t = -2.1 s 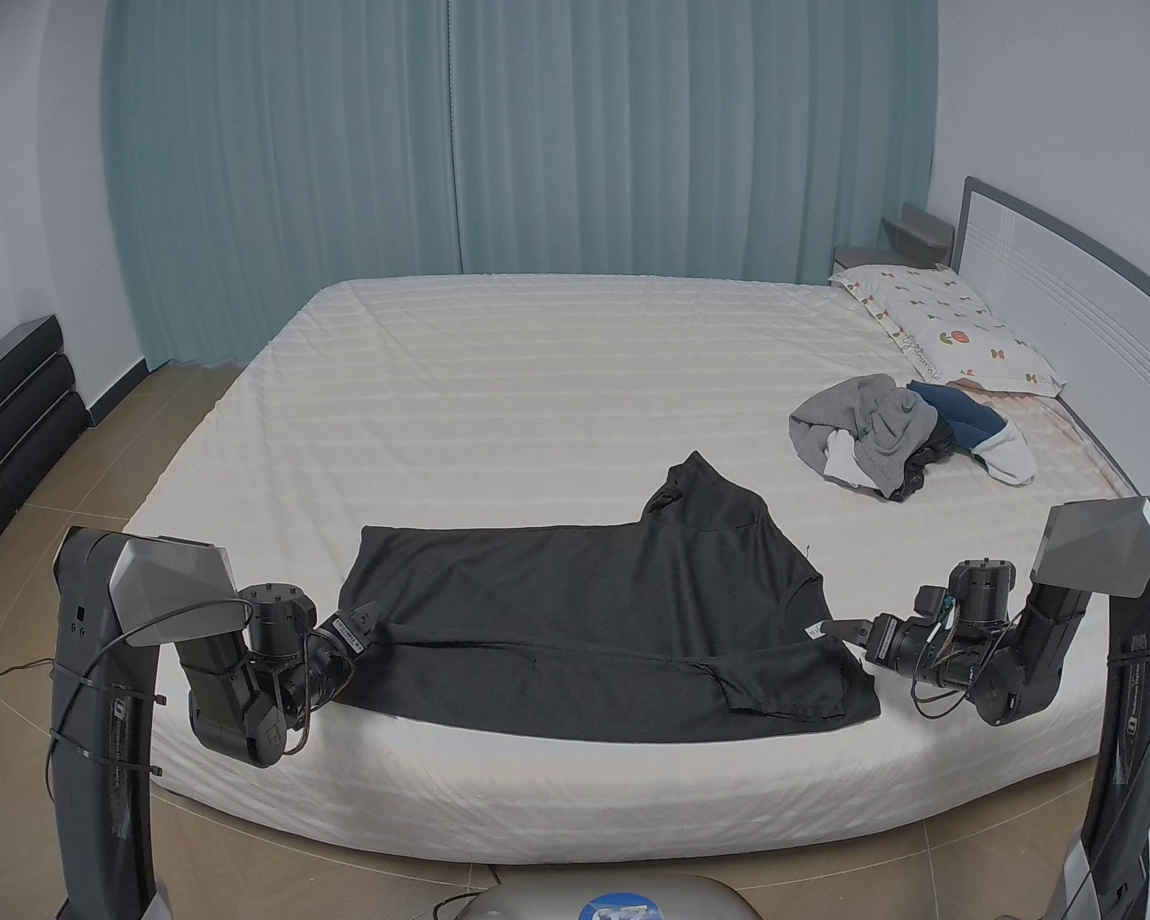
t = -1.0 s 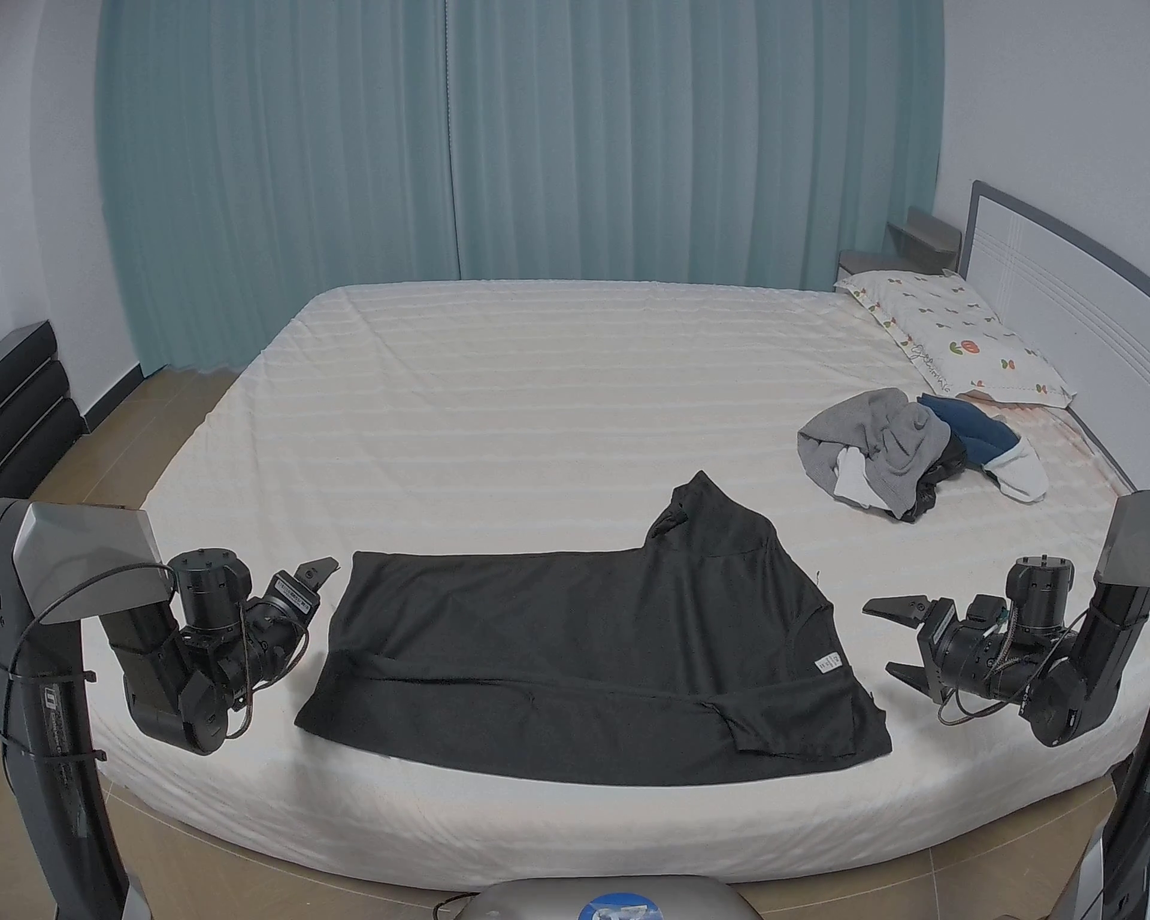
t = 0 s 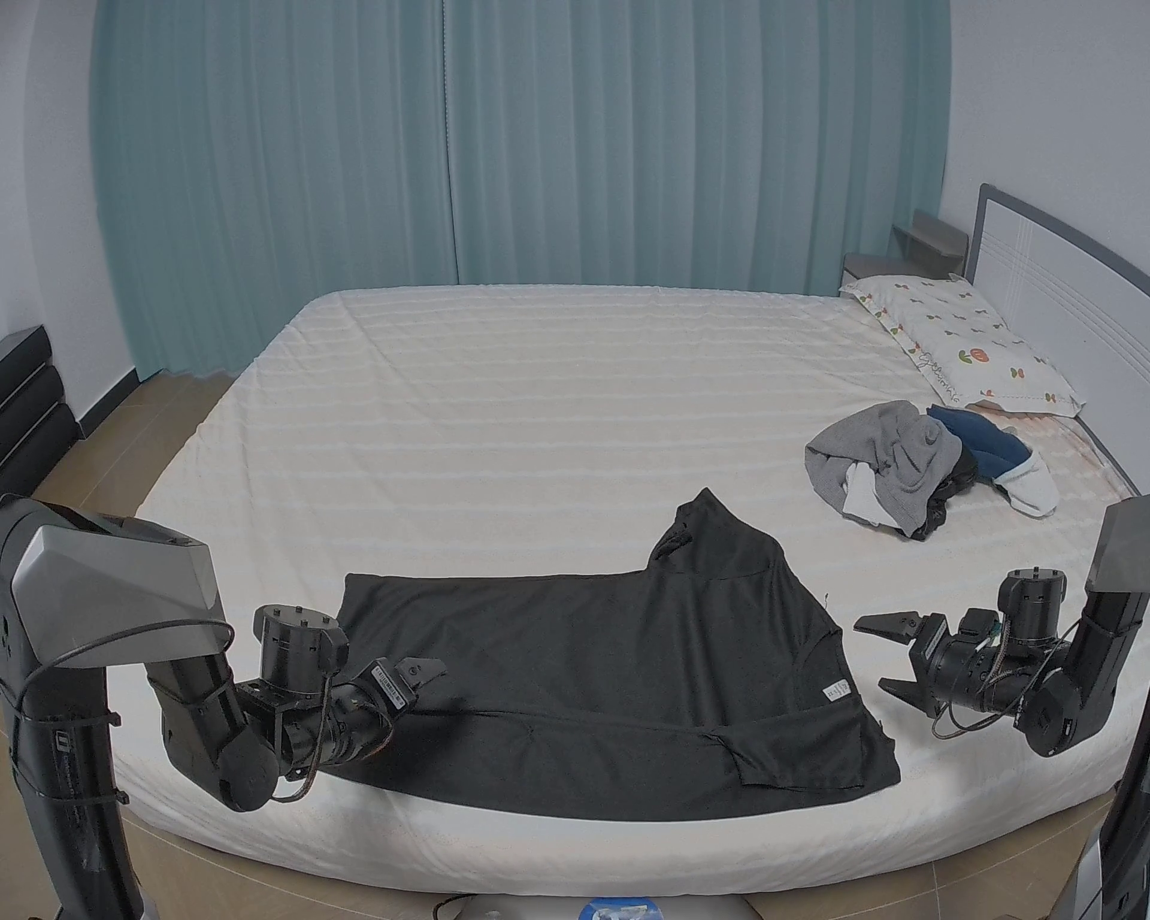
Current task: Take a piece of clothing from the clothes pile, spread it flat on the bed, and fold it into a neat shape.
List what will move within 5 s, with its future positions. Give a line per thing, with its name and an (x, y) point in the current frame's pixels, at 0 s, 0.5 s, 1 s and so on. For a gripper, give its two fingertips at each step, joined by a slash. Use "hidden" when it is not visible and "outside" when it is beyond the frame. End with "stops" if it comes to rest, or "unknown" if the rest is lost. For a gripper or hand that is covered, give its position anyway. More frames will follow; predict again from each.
robot's left gripper: (386, 715)/(441, 667) (369, 675)/(419, 624) (320, 650)/(358, 591) (318, 655)/(368, 619) (343, 659)/(394, 629) (329, 672)/(381, 640) (302, 701)/(357, 682) (298, 721)/(356, 711) (300, 729)/(357, 719) (312, 738)/(316, 737) (297, 754)/(300, 754)

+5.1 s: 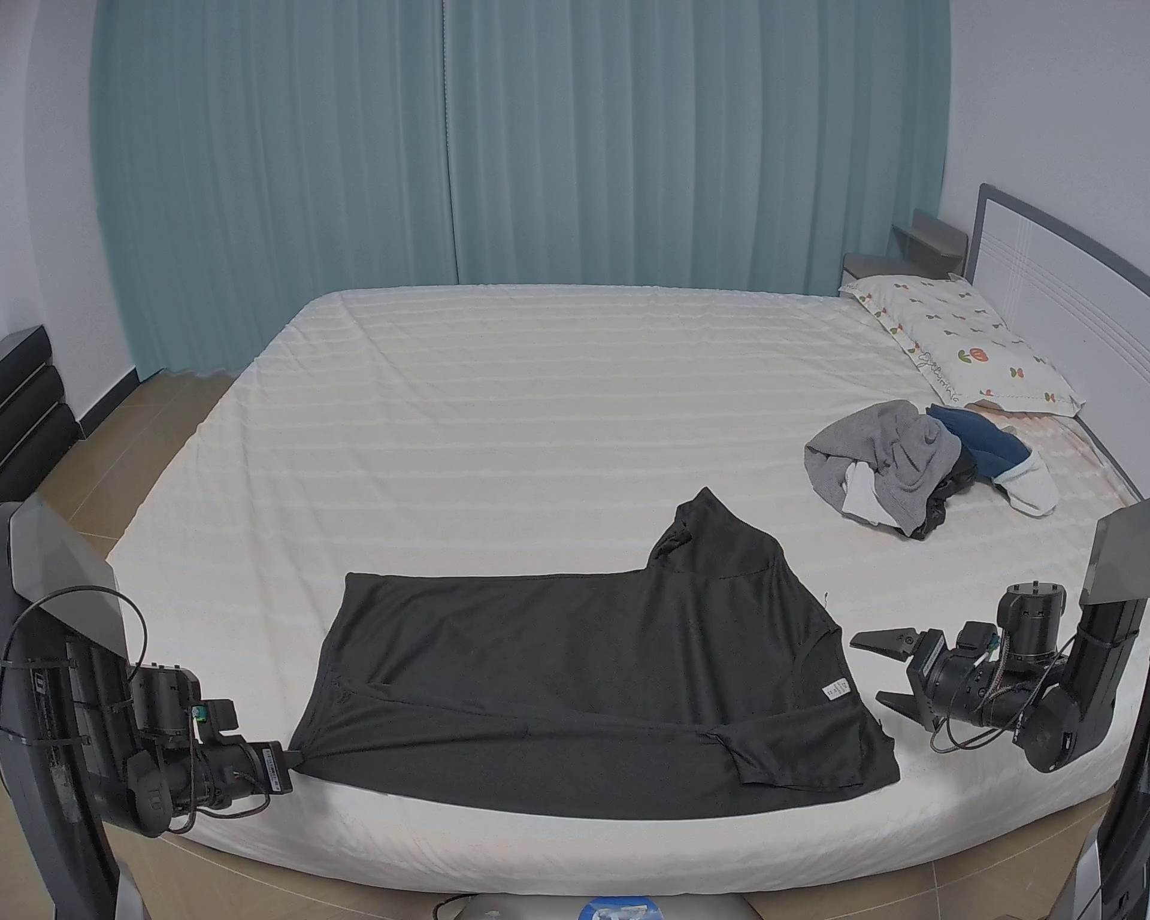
robot's left gripper: (296, 754)/(299, 754) (293, 761)/(297, 761) (294, 764)/(298, 764) (268, 759)/(331, 759) (266, 707)/(318, 681) (289, 629)/(338, 591) (322, 566)/(373, 526) (336, 581)/(384, 542) (360, 572)/(367, 566) (341, 552)/(344, 549) (341, 554)/(344, 551)
robot's right gripper: (857, 633)/(881, 687) (857, 633)/(881, 687) (860, 629)/(883, 684) (857, 633)/(881, 687) (860, 632)/(883, 687) (856, 636)/(880, 690) (853, 643)/(877, 696) (839, 651)/(865, 703) (838, 652)/(865, 704) (834, 630)/(860, 680) (796, 564)/(829, 614)

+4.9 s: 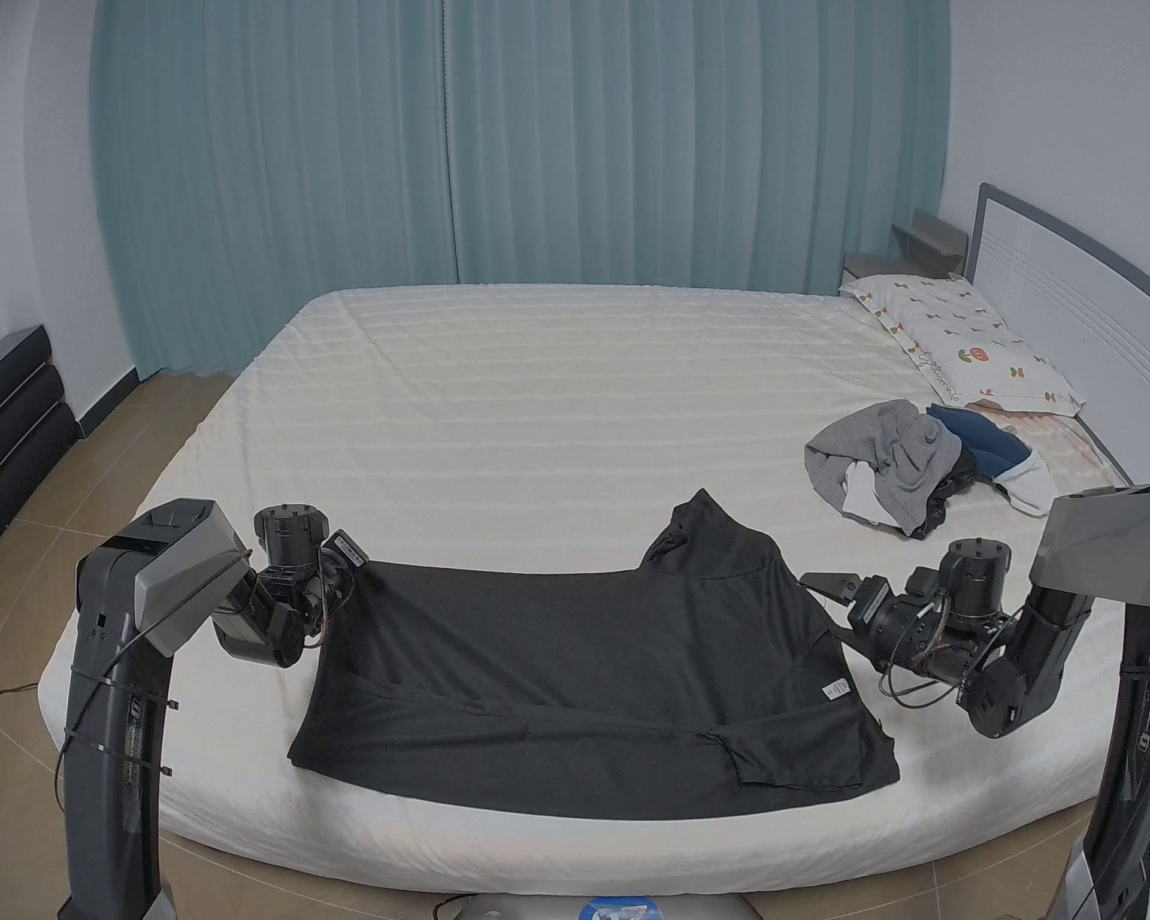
black T-shirt: (616, 683) (616, 683) (616, 683) (616, 683) (616, 683) (616, 682) (613, 677) (608, 670) (604, 669) (600, 668) (595, 672)
robot's left gripper: (341, 554)/(344, 550) (341, 557)/(344, 554) (343, 561)/(346, 558) (343, 558)/(346, 555) (343, 557)/(346, 554) (343, 555)/(346, 552) (340, 547)/(343, 544) (332, 535)/(335, 531) stops
robot's right gripper: (807, 572)/(837, 623) (781, 505)/(819, 549) (775, 528)/(815, 567) (774, 515)/(815, 553) (764, 508)/(807, 546) (780, 536)/(782, 538) (788, 520)/(790, 522) (809, 499)/(811, 501) (810, 516)/(812, 518) (830, 494)/(832, 496) (832, 531)/(834, 534)

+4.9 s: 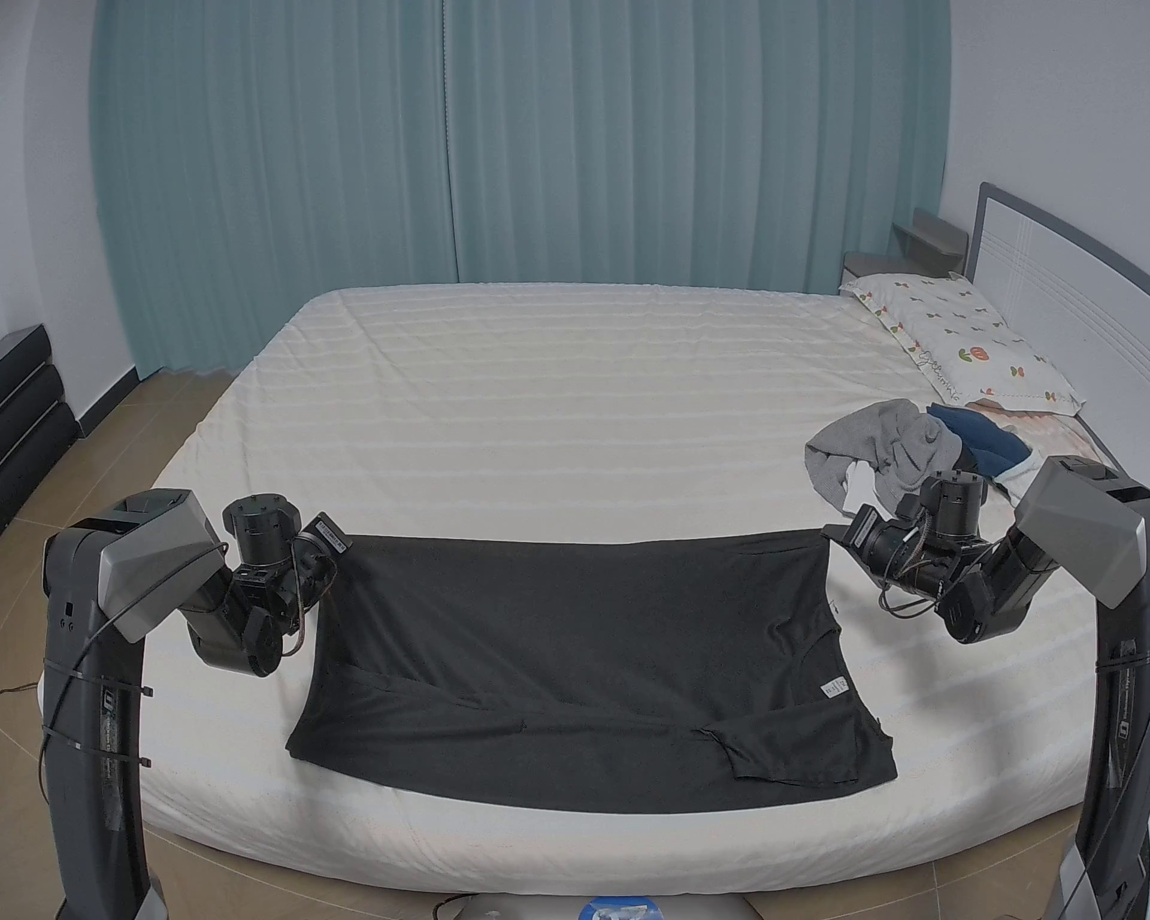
black T-shirt: (597, 668) (589, 688) (602, 715) stops
robot's left gripper: (326, 530)/(329, 527) (316, 552)/(319, 550) (323, 628)/(328, 626) (310, 667)/(345, 657) (270, 621)/(324, 585) (291, 628)/(337, 582) (299, 639)/(352, 600) (315, 658)/(325, 653) (302, 636)/(306, 633) (300, 623)/(304, 620) (298, 617)/(302, 614)
robot's right gripper: (831, 522)/(833, 524) (843, 586)/(845, 588) (852, 669)/(855, 670) (844, 668)/(873, 684) (844, 620)/(877, 652) (833, 597)/(860, 642) (833, 606)/(860, 652) (833, 607)/(861, 652) (820, 624)/(851, 669) (804, 646)/(845, 693) (781, 655)/(831, 699)

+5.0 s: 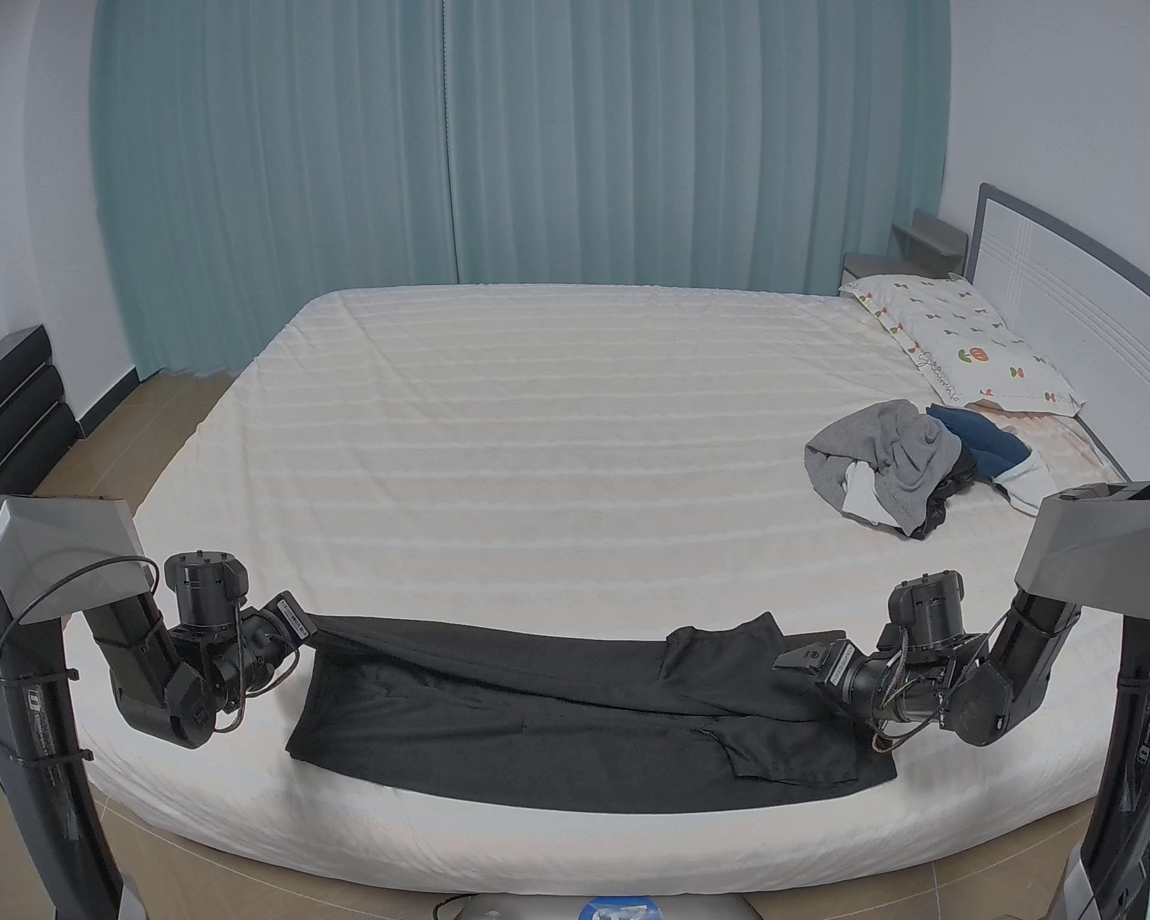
robot's left gripper: (298, 617)/(302, 614) (298, 615)/(302, 613) (299, 616)/(302, 613) (299, 614)/(303, 611) (284, 544)/(287, 541) (306, 622)/(309, 620) (302, 672)/(306, 672) (272, 682)/(335, 670) (267, 634)/(328, 606) (305, 625)/(354, 581) (314, 633)/(361, 592)
robot's right gripper: (781, 655)/(831, 699) (785, 668)/(839, 712) (769, 663)/(822, 709) (799, 681)/(803, 684) (824, 566)/(826, 570) (828, 634)/(831, 636) (820, 681)/(823, 683) (819, 684)/(827, 689) (820, 615)/(870, 657) (825, 590)/(861, 641) (825, 597)/(860, 647)

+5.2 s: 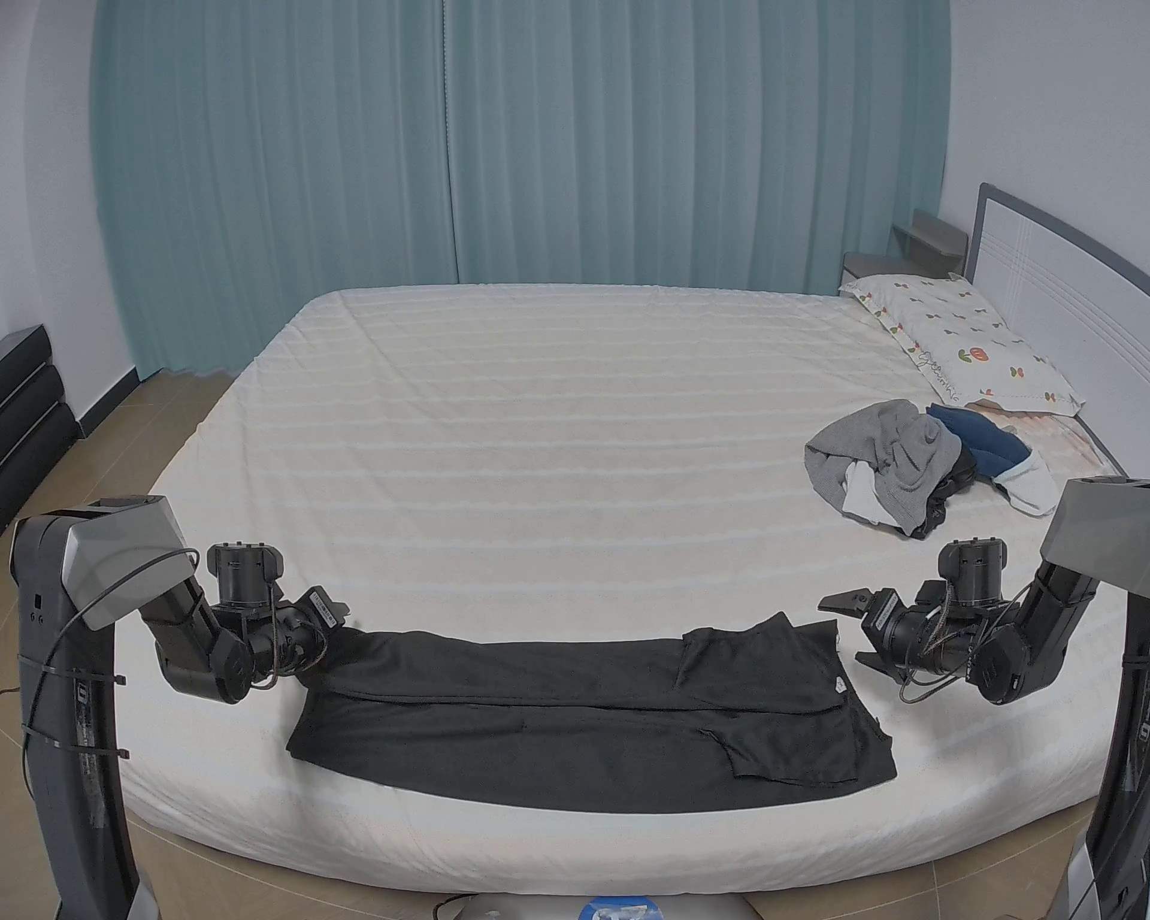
black T-shirt: (598, 715) (595, 713) (595, 713) (595, 713) (597, 712) (598, 710) (598, 710) (598, 710) (598, 674) stops
robot's left gripper: (328, 624)/(347, 608) (315, 604)/(317, 601) (309, 609)/(311, 606) (310, 611)/(312, 608) (309, 611)/(312, 608) (309, 610)/(311, 607) (284, 635)/(320, 583) (285, 645)/(316, 592) (298, 675)/(339, 632) (303, 690)/(351, 651) (314, 691)/(321, 687)
robot's right gripper: (825, 597)/(859, 647) (827, 593)/(861, 645) (821, 591)/(854, 643) (808, 594)/(839, 639) (834, 603)/(836, 606) (838, 598)/(840, 601) (828, 581)/(861, 633) (837, 581)/(867, 638) stops

